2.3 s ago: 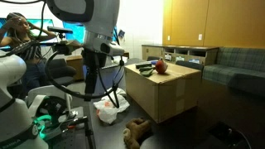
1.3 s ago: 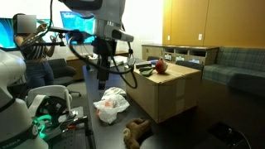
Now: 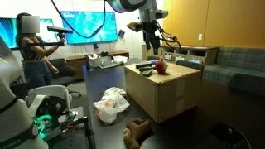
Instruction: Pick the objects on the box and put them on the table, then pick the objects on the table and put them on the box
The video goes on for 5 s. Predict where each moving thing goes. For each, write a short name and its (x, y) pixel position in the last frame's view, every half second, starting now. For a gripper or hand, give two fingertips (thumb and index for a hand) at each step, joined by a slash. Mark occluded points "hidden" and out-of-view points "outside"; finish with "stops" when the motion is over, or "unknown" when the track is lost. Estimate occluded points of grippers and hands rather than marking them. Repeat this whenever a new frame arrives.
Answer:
plush carrot with green leaves: (156, 68) (156, 68) (156, 68) (159, 69) (159, 70) (159, 70) (158, 70) (158, 69) (152, 74) (147, 92) (154, 109)
human hand on the left: (61, 38)/(65, 38) (62, 41)/(65, 41) (63, 44)/(66, 45) (62, 47)/(65, 47) (60, 46)/(64, 47) (59, 46)/(62, 47) (56, 45)/(59, 45) (50, 34)/(53, 35) (39, 35)/(43, 36) (31, 38)/(35, 40) (30, 43)/(34, 44)
gripper: (156, 55)/(149, 50) (160, 54)/(154, 49) (160, 60)/(154, 56) (166, 65)/(159, 62) (166, 68)/(160, 66) (164, 70)/(160, 69) (163, 70)/(161, 69) (163, 67)/(161, 67) (157, 71)/(156, 71) (153, 91)/(153, 90) (156, 115)/(156, 112)

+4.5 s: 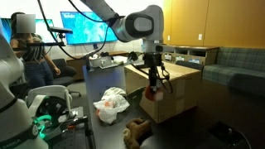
plush carrot with green leaves: (147, 94) (155, 110) (162, 126) (167, 139) (164, 140) (160, 141) (151, 139) stops
brown plush animal: (136, 132) (136, 132) (136, 132) (136, 132) (136, 132) (136, 132) (132, 131) stops
human hand on the left: (30, 38)/(34, 40) (30, 43)/(34, 45) (29, 48)/(33, 50) (29, 52)/(33, 54) outside outside outside outside (27, 40)/(31, 41) (28, 42)/(32, 43) (26, 47)/(30, 48)
gripper: (153, 92)/(153, 91) (156, 116)/(157, 114) (166, 132)/(167, 130) (177, 146)/(179, 143) outside/(177, 147) outside/(169, 147) (155, 146)/(157, 143) (148, 146)/(154, 137) (141, 137)/(150, 125) (131, 122)/(139, 112) (125, 119)/(133, 110)

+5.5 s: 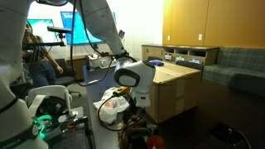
plush carrot with green leaves: (149, 139) (149, 139) (149, 139) (149, 139) (149, 139) (151, 138) (156, 138) (150, 137) stops
brown plush animal: (130, 131) (131, 132) (131, 132) (130, 131) (128, 130) (127, 124) (134, 106) (149, 82) (158, 72) (167, 62) (168, 63)
human hand on the left: (24, 52)/(28, 53) (26, 52)/(30, 53) (26, 52)/(30, 53) (26, 49)/(29, 50) (26, 44)/(30, 45) (32, 34)/(36, 35) (43, 31)/(47, 32) (53, 33)/(57, 34) (58, 36)/(62, 36) (64, 39)/(67, 39) (63, 41)/(67, 42)
gripper: (126, 123)/(134, 114) (126, 130)/(134, 120) (127, 130)/(134, 123) (128, 128)/(130, 126) (127, 126)/(127, 125) (124, 124)/(125, 123) (133, 109)/(134, 108) (150, 80)/(151, 80) (163, 62)/(164, 62) (171, 59)/(171, 59) (170, 61)/(169, 61)

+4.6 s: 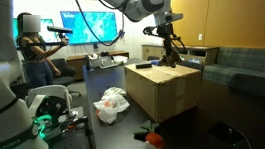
brown plush animal: (169, 60) (167, 64) (166, 68) (164, 71) stops
human hand on the left: (65, 39)/(68, 40) (63, 42)/(66, 42) (61, 44)/(64, 45) (58, 44)/(61, 45) (54, 40)/(57, 40) (50, 36)/(54, 36) (44, 35)/(48, 35) (36, 37)/(40, 38) (25, 45)/(29, 46) (20, 53)/(24, 54) (23, 52)/(27, 53)
human hand on the right: (59, 72)/(60, 74) (60, 72)/(60, 74) (60, 72)/(61, 74) (60, 72)/(61, 74) (60, 71)/(61, 74) (61, 71)/(62, 74) (61, 71)/(61, 74) (58, 71)/(58, 74) (52, 71)/(53, 74) stops
gripper: (171, 60)/(171, 60) (170, 62)/(170, 62) (168, 69)/(168, 69) (163, 72)/(163, 71) (162, 71)/(161, 67) (161, 66)/(160, 61) (150, 68)/(148, 62) (136, 75)/(135, 70) (127, 90)/(127, 83) (121, 102)/(121, 94) (117, 107)/(117, 99)

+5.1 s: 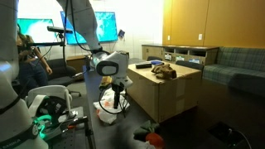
white plastic bag with orange print: (111, 108) (111, 108) (111, 108) (111, 108) (111, 107) (112, 105) (112, 98) (115, 83) (121, 65) (131, 53) (140, 46)
human hand on the left: (24, 51)/(29, 52) (27, 54)/(31, 54) (30, 58)/(34, 58) (31, 58)/(35, 59) (29, 45)/(33, 45) (30, 33)/(33, 33) (37, 28)/(41, 28) (47, 27)/(51, 27) (57, 27)/(61, 26) (60, 28)/(64, 28) (63, 34)/(66, 33)
human hand on the right: (51, 70)/(52, 74) (51, 70)/(52, 74) (51, 70)/(52, 74) (51, 70)/(51, 74) (50, 71)/(50, 75) (49, 72)/(50, 75) (51, 72)/(51, 75) (54, 71)/(55, 74) (58, 70)/(59, 73) stops
gripper: (116, 108)/(117, 100) (115, 113)/(116, 103) (114, 117)/(115, 107) (115, 116)/(115, 111) (116, 113)/(116, 113) (114, 109)/(114, 108) (114, 94)/(114, 94) (114, 75)/(114, 75) (121, 54)/(121, 54) (132, 43)/(132, 43) (141, 36)/(141, 36)

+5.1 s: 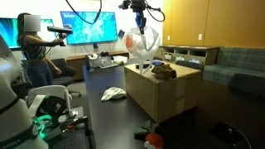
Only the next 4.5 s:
white plastic bag with orange print: (143, 45) (149, 42) (153, 41) (156, 40) (160, 41) (164, 42) (168, 49) (169, 58) (163, 59) (156, 59)
human hand on the left: (63, 35)/(67, 35) (72, 33)/(75, 33) (75, 32)/(78, 33) (76, 33)/(78, 33) (72, 36)/(75, 36) (69, 39)/(72, 40) (63, 42)/(66, 43) (56, 45)/(60, 45) (58, 40)/(61, 40) (58, 38)/(61, 38)
gripper: (143, 34)/(143, 34) (149, 31)/(149, 31) (155, 33)/(155, 33) (155, 29)/(155, 29) (156, 26)/(156, 26) (164, 31)/(164, 31) (173, 39)/(173, 39) (170, 53)/(170, 53) (162, 59)/(162, 59) (159, 56)/(158, 55)

